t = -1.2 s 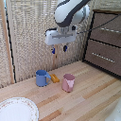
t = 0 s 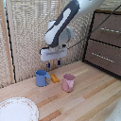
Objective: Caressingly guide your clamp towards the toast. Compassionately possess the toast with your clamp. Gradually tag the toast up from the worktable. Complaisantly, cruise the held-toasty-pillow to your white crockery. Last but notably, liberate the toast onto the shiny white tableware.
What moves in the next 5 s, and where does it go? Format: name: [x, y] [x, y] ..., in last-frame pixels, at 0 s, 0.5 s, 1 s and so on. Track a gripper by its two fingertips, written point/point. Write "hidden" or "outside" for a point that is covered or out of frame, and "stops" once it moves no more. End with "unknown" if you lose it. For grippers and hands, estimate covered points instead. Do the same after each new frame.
golden-orange toast: [55, 78] [55, 78] [55, 78] [55, 78] [56, 78] [55, 66] [52, 59] [46, 58] [34, 68] [21, 90] [16, 111]
gripper: [59, 64]/[50, 67] [61, 69]/[52, 71] [60, 74]/[52, 76] [59, 76]/[53, 78] [59, 76]/[53, 77] [57, 65]/[51, 66] [55, 54]/[49, 56] [49, 54]/[42, 56] [38, 62]/[30, 64] [24, 82]/[13, 86] [17, 109]/[4, 114]

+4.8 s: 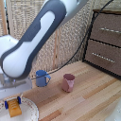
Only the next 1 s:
golden-orange toast: [14, 108] [19, 116] [19, 112]
gripper: [17, 101]/[4, 105] [20, 112]/[8, 117] [20, 108]/[9, 113]

